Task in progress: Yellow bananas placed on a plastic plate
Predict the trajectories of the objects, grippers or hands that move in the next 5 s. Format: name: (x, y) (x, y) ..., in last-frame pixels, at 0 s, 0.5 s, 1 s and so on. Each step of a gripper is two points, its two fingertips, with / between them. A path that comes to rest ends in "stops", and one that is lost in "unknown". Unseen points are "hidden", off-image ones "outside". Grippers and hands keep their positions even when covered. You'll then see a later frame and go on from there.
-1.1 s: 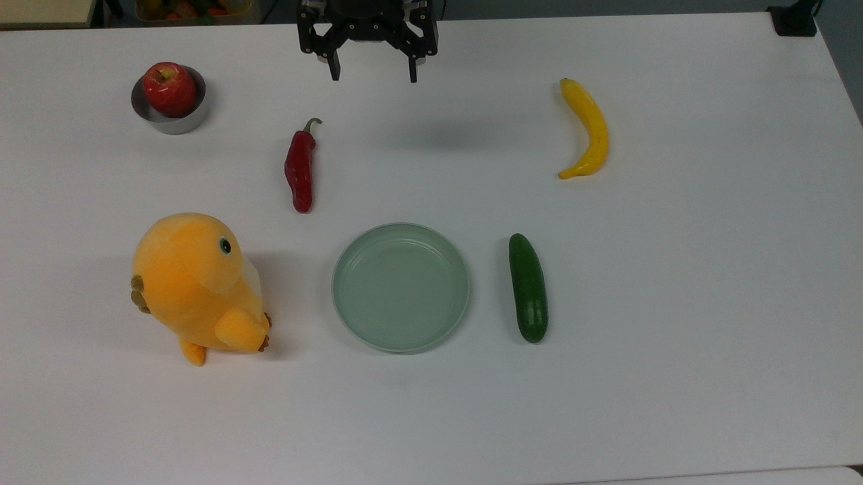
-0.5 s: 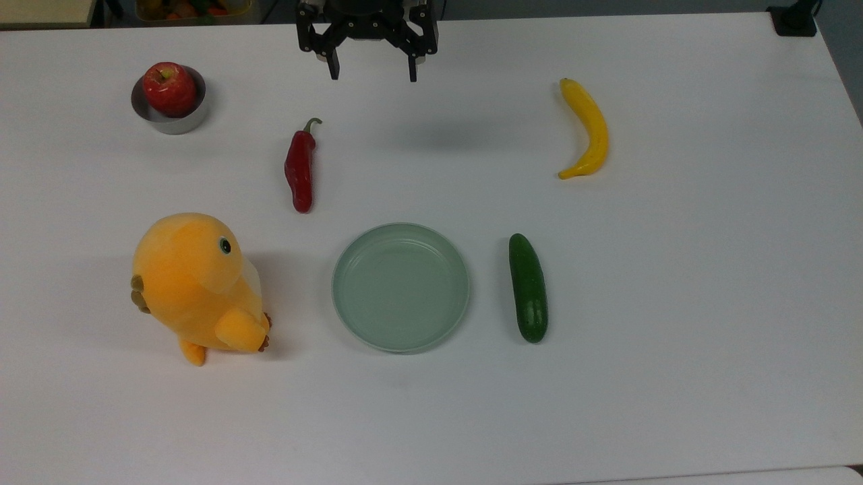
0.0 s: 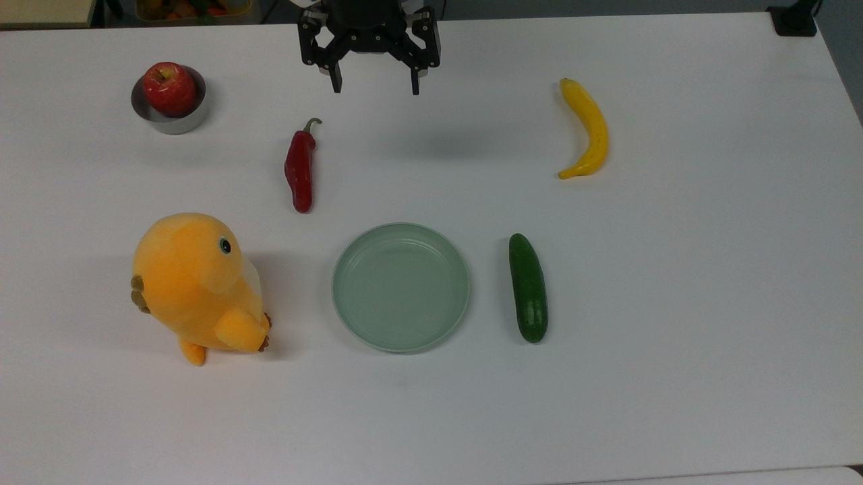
yellow banana: (591, 131) (591, 131) (591, 131) (591, 131) (591, 131) (590, 131) (583, 139) (571, 157) (515, 188) (455, 220) (423, 254)
gripper: (342, 87)/(413, 90) (407, 88)/(478, 86) (540, 80)/(606, 71) (569, 114)/(625, 106) (574, 121)/(627, 115) (574, 130)/(620, 129) (590, 137)/(606, 136) (577, 155)/(593, 155) (514, 192)/(533, 195) (455, 221)/(475, 226) (423, 257)/(442, 264)

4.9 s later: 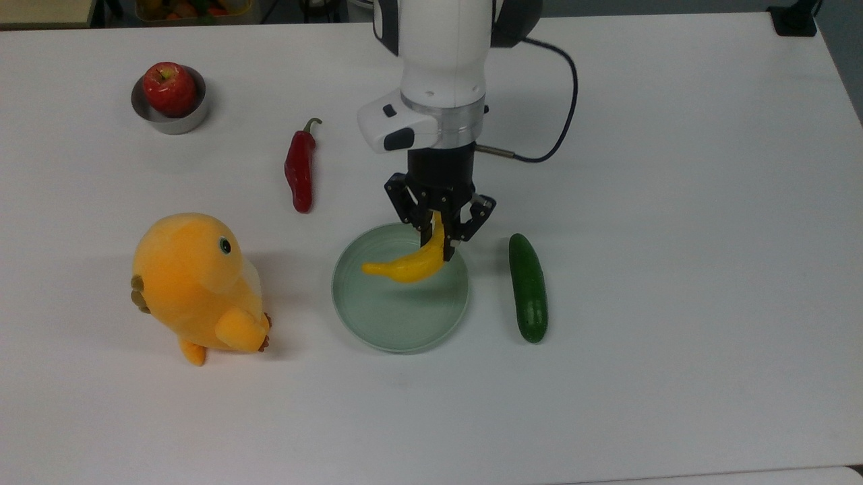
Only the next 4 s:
yellow banana: (425, 247) (418, 277) (415, 292) stops
gripper: (428, 249)/(446, 255) (416, 267)/(439, 276) (399, 254)/(458, 276) (410, 172)/(476, 189) (402, 76)/(472, 79) (385, 57)/(455, 60) (384, 59)/(454, 62) (378, 65)/(447, 68) (378, 65)/(448, 68)

